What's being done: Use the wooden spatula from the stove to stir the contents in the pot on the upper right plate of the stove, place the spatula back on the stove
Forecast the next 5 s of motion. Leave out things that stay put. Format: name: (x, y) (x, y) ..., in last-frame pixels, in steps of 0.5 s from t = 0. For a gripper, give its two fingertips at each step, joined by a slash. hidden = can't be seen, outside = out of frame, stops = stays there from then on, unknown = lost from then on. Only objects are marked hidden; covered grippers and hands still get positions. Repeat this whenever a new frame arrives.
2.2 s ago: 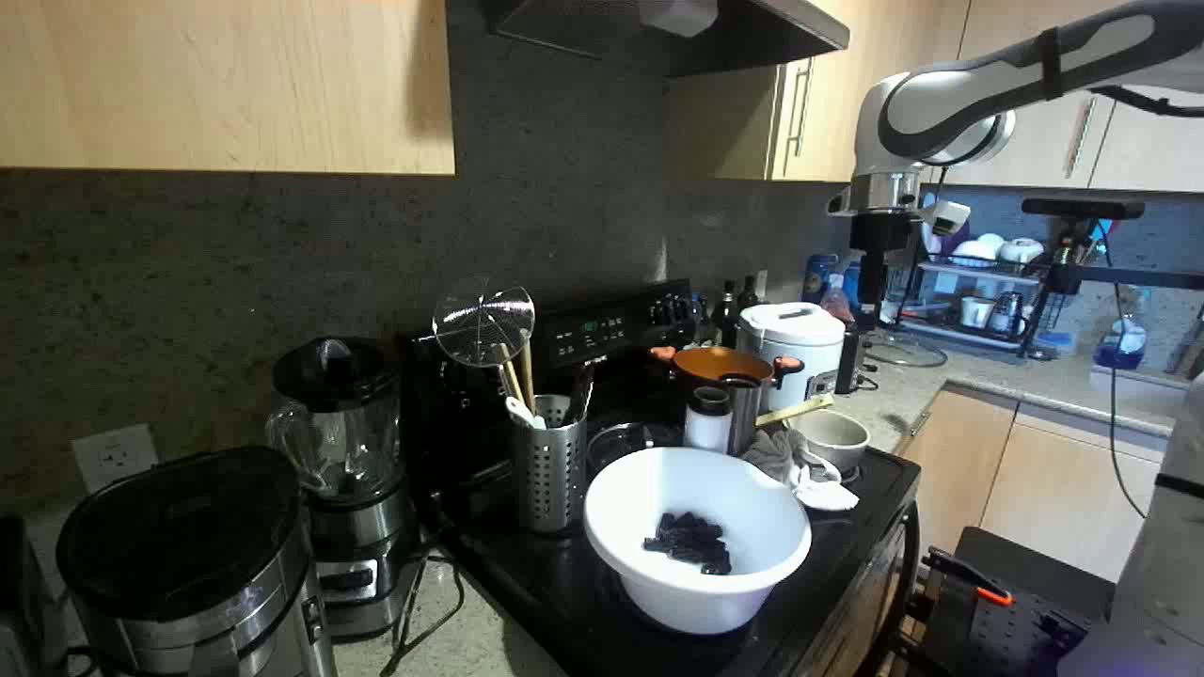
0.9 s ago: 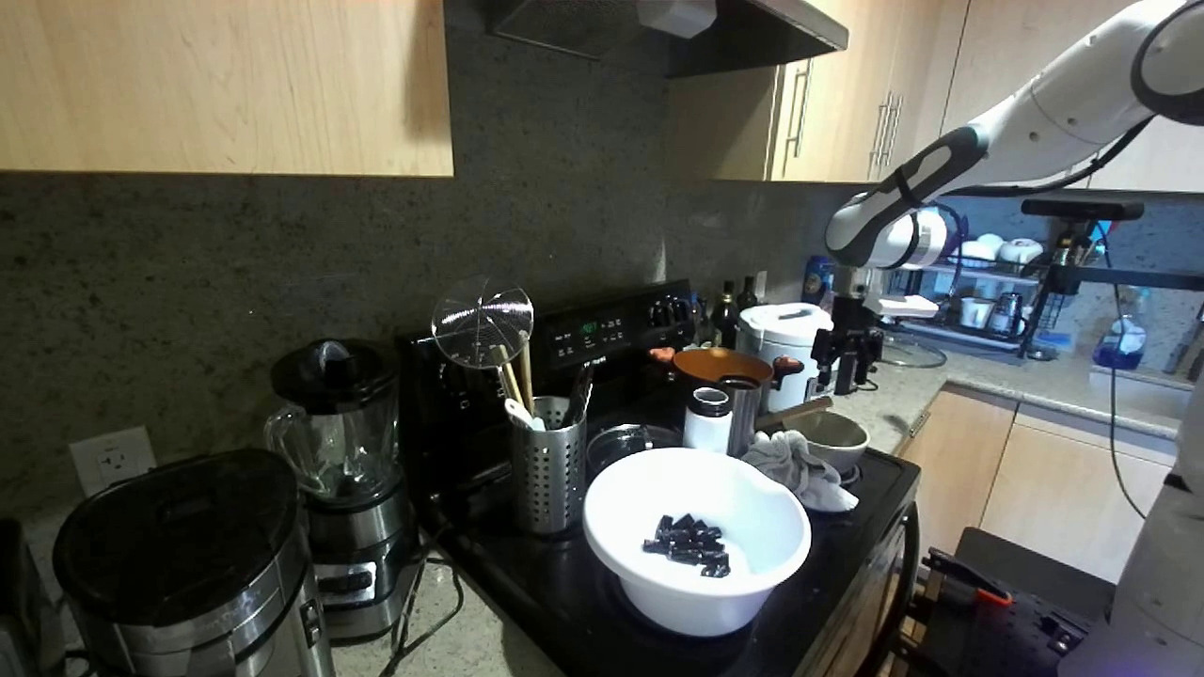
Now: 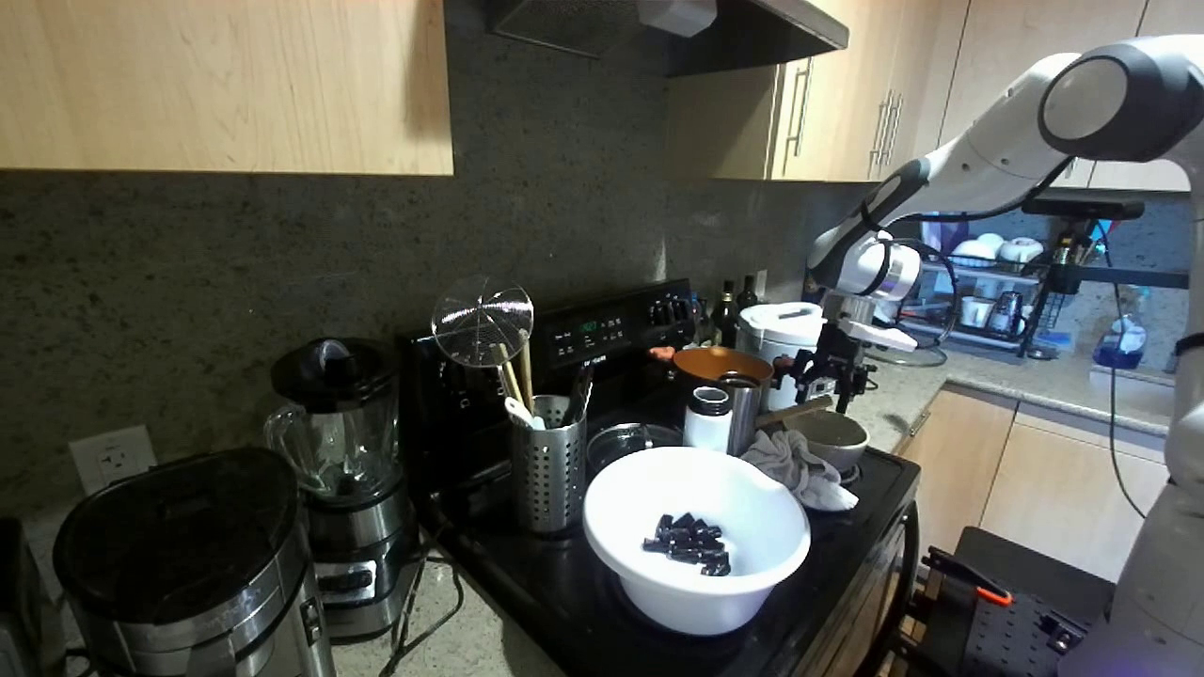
wooden spatula: (775, 416) (775, 416) (770, 412) (760, 400) (749, 384) (740, 369) (721, 346) (711, 309) (729, 297) (737, 313) (739, 353)
gripper: (840, 412)/(802, 403) (828, 412)/(806, 406) (812, 403)/(800, 399) (800, 393)/(791, 390) (777, 368)/(772, 366) (773, 342)/(767, 340) (767, 310)/(761, 307) (758, 264)/(752, 260) (775, 246)/(769, 245) (778, 272)/(773, 271) (775, 323)/(769, 322)

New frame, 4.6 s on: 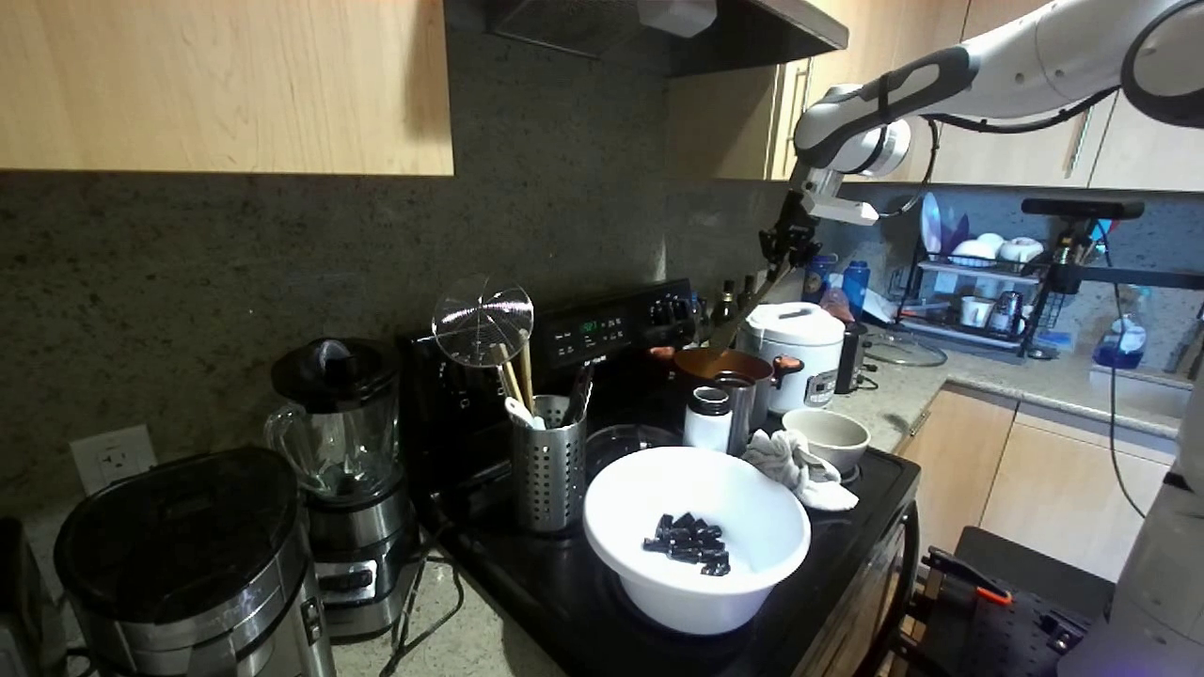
wooden spatula: (737, 318) (739, 359) (731, 362) (721, 358) (712, 350) (718, 357) (732, 367) (702, 356) (700, 357) (718, 360) (733, 369)
gripper: (777, 281)/(772, 280) (775, 331)/(769, 331) (765, 341)/(759, 340) (749, 330)/(743, 329) (745, 317)/(739, 316) (756, 330)/(750, 330) (759, 340)/(753, 340) (732, 329)/(725, 328) (733, 325)/(727, 324) (750, 328)/(744, 329) (773, 352)/(767, 354)

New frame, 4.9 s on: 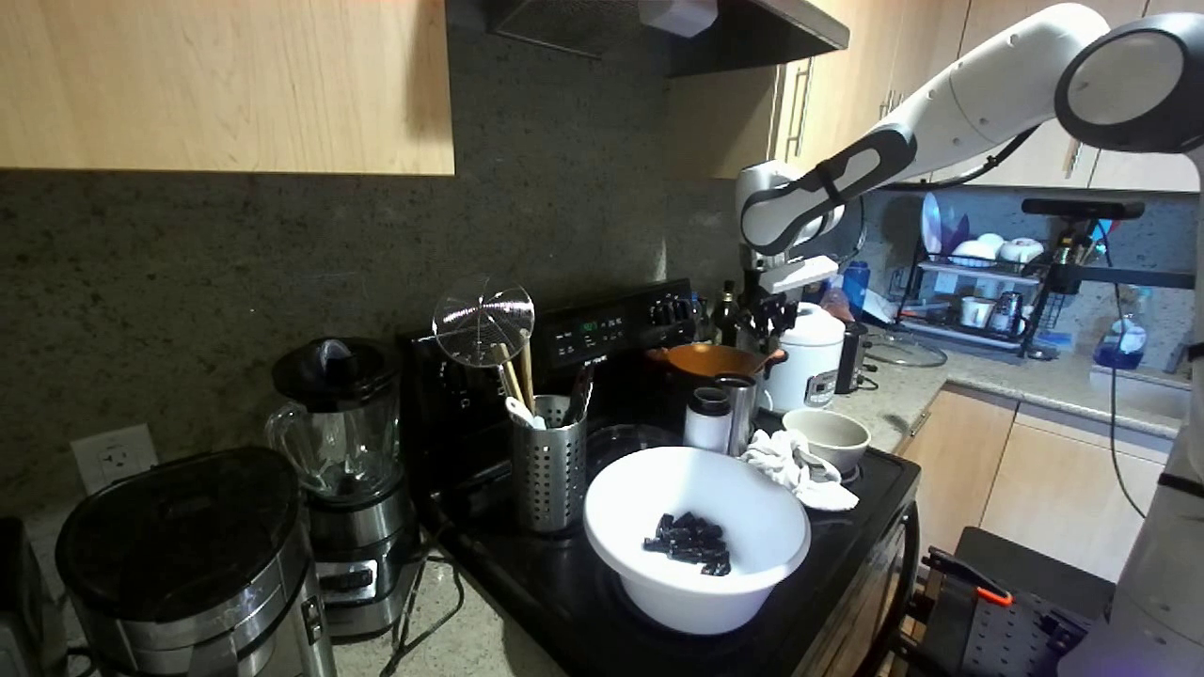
wooden spatula: (734, 369) (732, 372) (714, 358) (704, 342) (729, 327) (744, 329) (760, 345) (776, 362) (774, 379) (753, 385) (725, 383)
gripper: (771, 350)/(765, 352) (763, 356)/(757, 357) (738, 338)/(732, 338) (750, 322)/(744, 321) (778, 297)/(772, 296) (790, 297)/(785, 297) (816, 318)/(811, 317) (827, 335)/(823, 334) (829, 346)/(825, 345) (808, 363)/(804, 362) (782, 367)/(779, 365)

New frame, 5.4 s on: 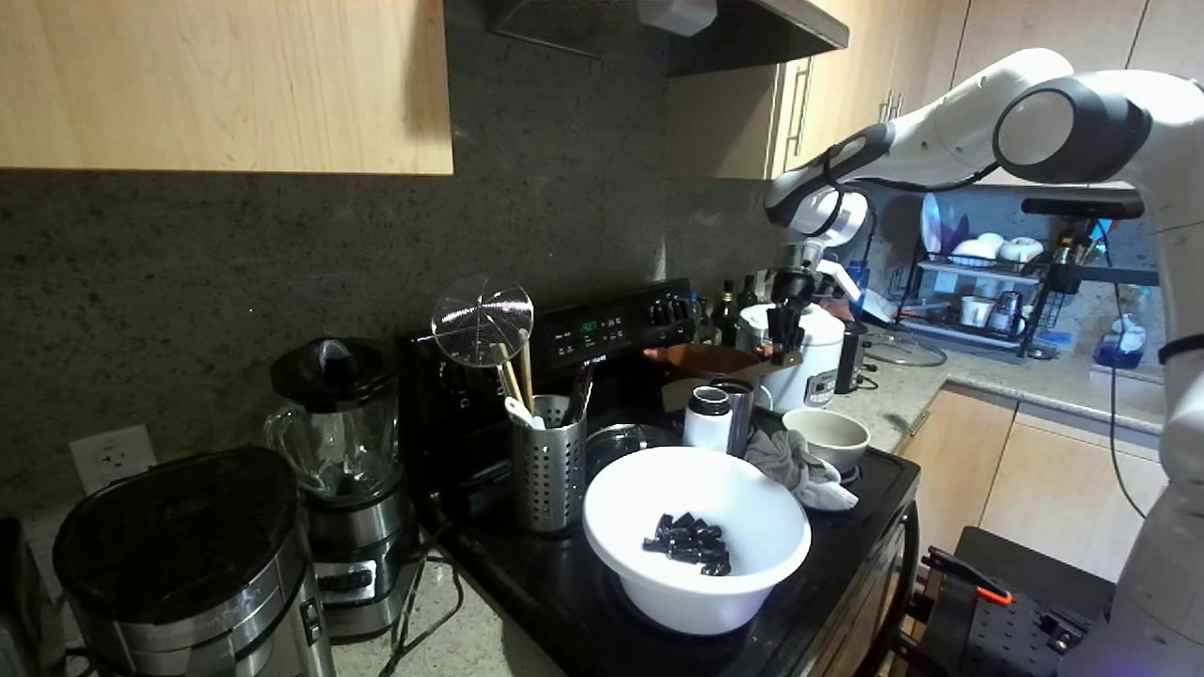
wooden spatula: (720, 378) (720, 378) (720, 378) (720, 378) (720, 379) (719, 391) (715, 403) (711, 411) (707, 417) stops
gripper: (781, 367)/(778, 366) (779, 366)/(776, 364) (777, 365)/(774, 363) (777, 366)/(774, 365) (777, 367)/(775, 366) (777, 375)/(775, 374) (771, 396)/(768, 395) (767, 400)/(764, 400) (768, 404)/(757, 403) (769, 396)/(753, 396) (768, 376)/(753, 378)

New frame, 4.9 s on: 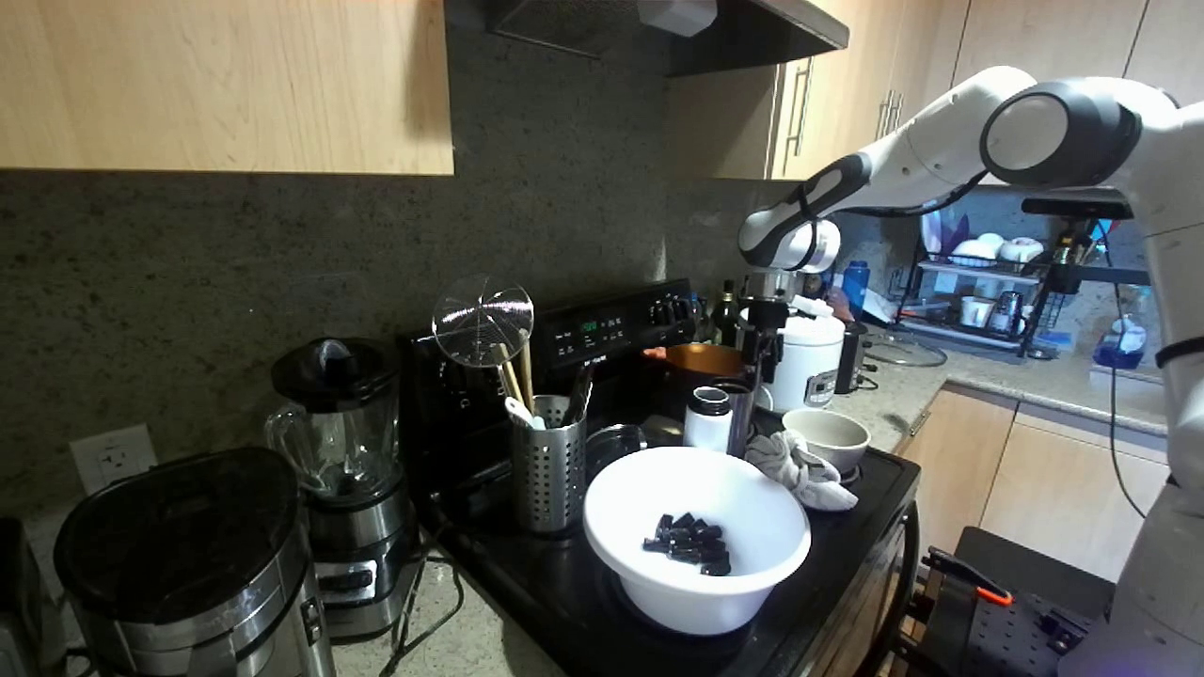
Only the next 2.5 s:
gripper: (768, 382)/(752, 384) (778, 364)/(762, 366) (810, 353)/(793, 353) (834, 342)/(819, 341) (846, 339)/(833, 337) (847, 340)/(834, 338)

